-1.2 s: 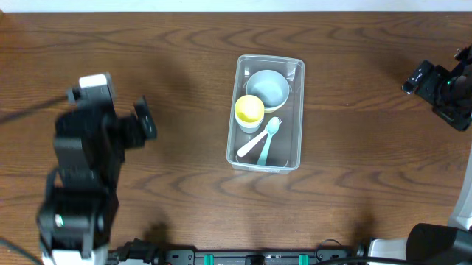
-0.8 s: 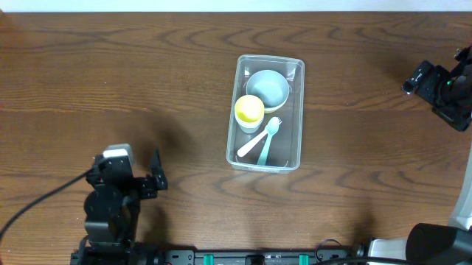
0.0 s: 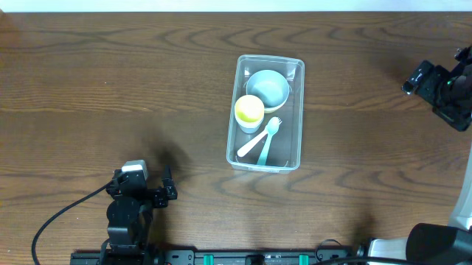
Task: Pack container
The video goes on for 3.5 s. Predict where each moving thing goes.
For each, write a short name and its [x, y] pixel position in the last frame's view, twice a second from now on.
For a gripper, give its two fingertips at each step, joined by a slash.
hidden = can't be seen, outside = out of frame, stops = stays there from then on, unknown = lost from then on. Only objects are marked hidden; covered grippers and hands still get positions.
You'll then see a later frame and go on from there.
robot's right gripper: [409, 89]/[445, 116] [409, 89]/[445, 116] [409, 89]/[446, 116] [387, 89]/[435, 92] [360, 152]/[404, 150] [342, 170]/[382, 166] [332, 173]/[369, 167] [332, 173]/[368, 167]

